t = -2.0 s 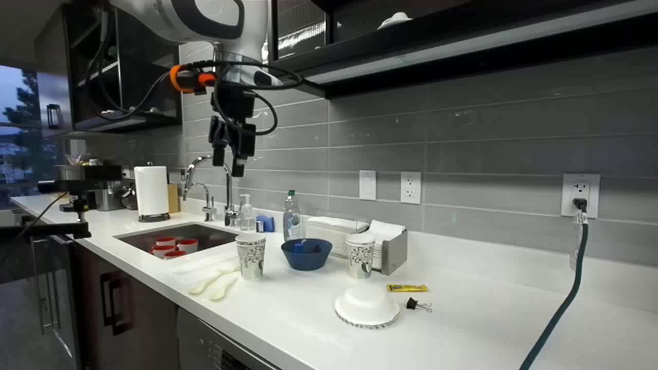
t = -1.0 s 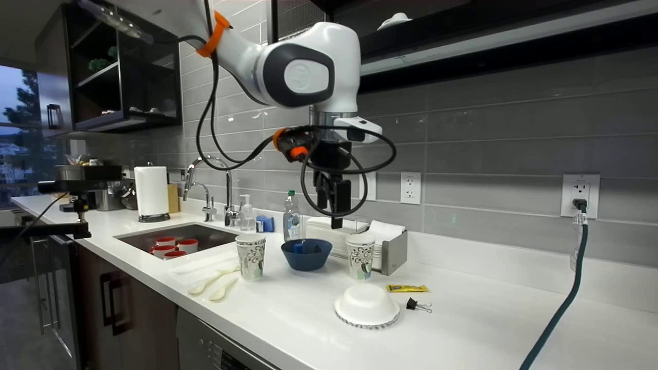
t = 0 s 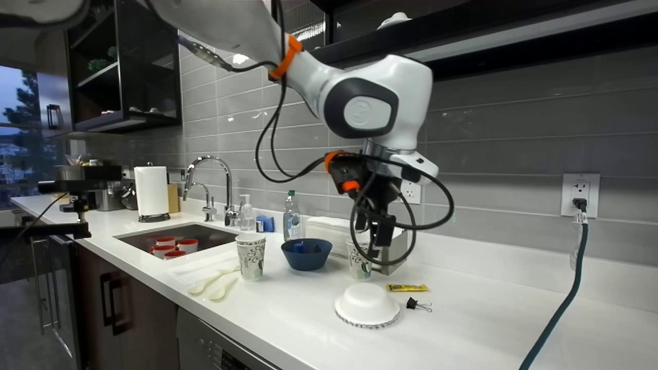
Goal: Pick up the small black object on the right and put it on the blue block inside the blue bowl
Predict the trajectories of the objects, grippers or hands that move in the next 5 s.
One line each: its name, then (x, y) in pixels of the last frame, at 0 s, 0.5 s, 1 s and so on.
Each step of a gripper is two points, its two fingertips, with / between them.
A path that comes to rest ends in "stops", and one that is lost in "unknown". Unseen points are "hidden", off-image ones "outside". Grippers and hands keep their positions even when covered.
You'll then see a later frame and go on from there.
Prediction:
gripper: (371, 256)/(360, 231) (413, 291)/(401, 262) (417, 290)/(407, 262) (421, 291)/(418, 268) (415, 301)/(415, 285) (425, 314)/(426, 292) (423, 308)/(424, 291) (426, 311)/(427, 296) (429, 313)/(429, 302) (430, 312)/(430, 308) (434, 308)/(434, 307)

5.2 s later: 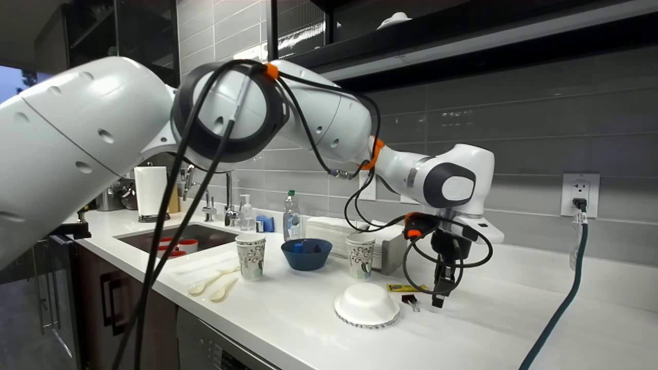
black binder clip: (410, 302) (410, 302) (410, 302) (410, 302) (410, 302) (410, 302) (411, 302) (415, 301) (419, 295) (419, 273) (397, 265)
gripper: (437, 307)/(437, 303) (432, 311)/(435, 297) (422, 312)/(427, 295) (412, 309)/(420, 293) (406, 301)/(426, 289) (411, 316)/(438, 304) (414, 313)/(431, 306) (419, 309)/(424, 307) (436, 307)/(442, 305) (441, 283)/(447, 281) (396, 276)/(400, 273)

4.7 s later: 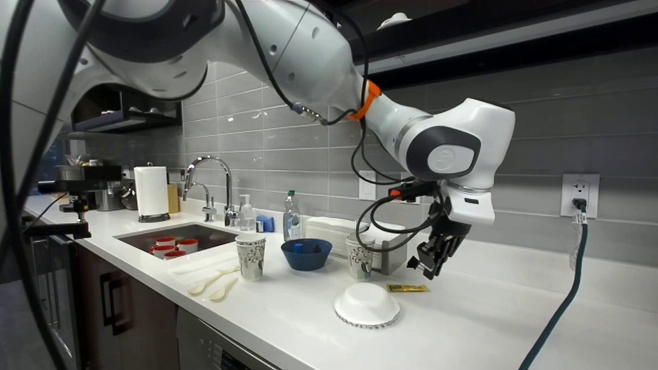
black binder clip: (418, 266) (386, 264) (353, 247) (316, 224) (298, 219) (283, 215) (283, 218) (287, 226) (291, 233) stops
gripper: (429, 279)/(434, 276) (388, 273)/(391, 269) (374, 264)/(376, 261) (321, 228)/(321, 224) (316, 226)/(316, 223) (288, 217)/(286, 213) (290, 213)/(288, 210) (295, 224)/(293, 222) (298, 232)/(295, 230) stops

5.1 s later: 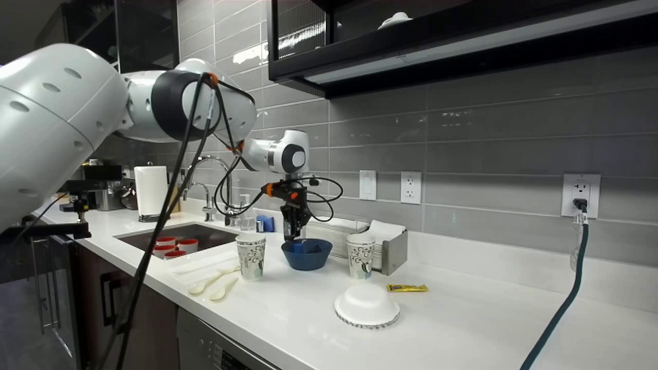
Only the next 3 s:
gripper: (297, 236)/(294, 234) (299, 241)/(296, 240) (301, 241)/(297, 240) (303, 243)/(300, 242) (306, 241)/(295, 238) (306, 218)/(289, 210) (291, 210)/(274, 194)

